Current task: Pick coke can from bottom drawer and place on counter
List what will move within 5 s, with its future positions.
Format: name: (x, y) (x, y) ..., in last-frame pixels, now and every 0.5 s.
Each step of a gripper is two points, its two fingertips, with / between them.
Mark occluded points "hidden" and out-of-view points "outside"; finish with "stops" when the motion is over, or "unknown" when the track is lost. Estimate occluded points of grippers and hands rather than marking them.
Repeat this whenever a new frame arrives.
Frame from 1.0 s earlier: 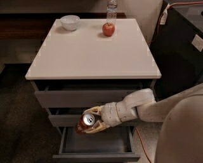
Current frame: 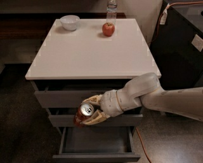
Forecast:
red coke can: (83, 115) (83, 111) (83, 106) (84, 99) (88, 89) (87, 88) (90, 83) (94, 75) (99, 63) (105, 56) (107, 54)
robot gripper: (80, 105)/(81, 123) (79, 100)/(81, 119) (78, 95)/(80, 115) (79, 87)/(81, 108) (82, 76)/(86, 97) (82, 74)/(86, 96) (84, 69)/(88, 91) (89, 61)/(93, 82) (95, 50)/(99, 69) (100, 43)/(105, 62) (103, 41)/(107, 58)

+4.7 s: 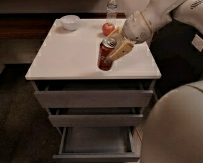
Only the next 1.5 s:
robot gripper: (102, 41)/(107, 60) (103, 40)/(107, 57) (104, 39)/(108, 55) (104, 39)/(108, 54)

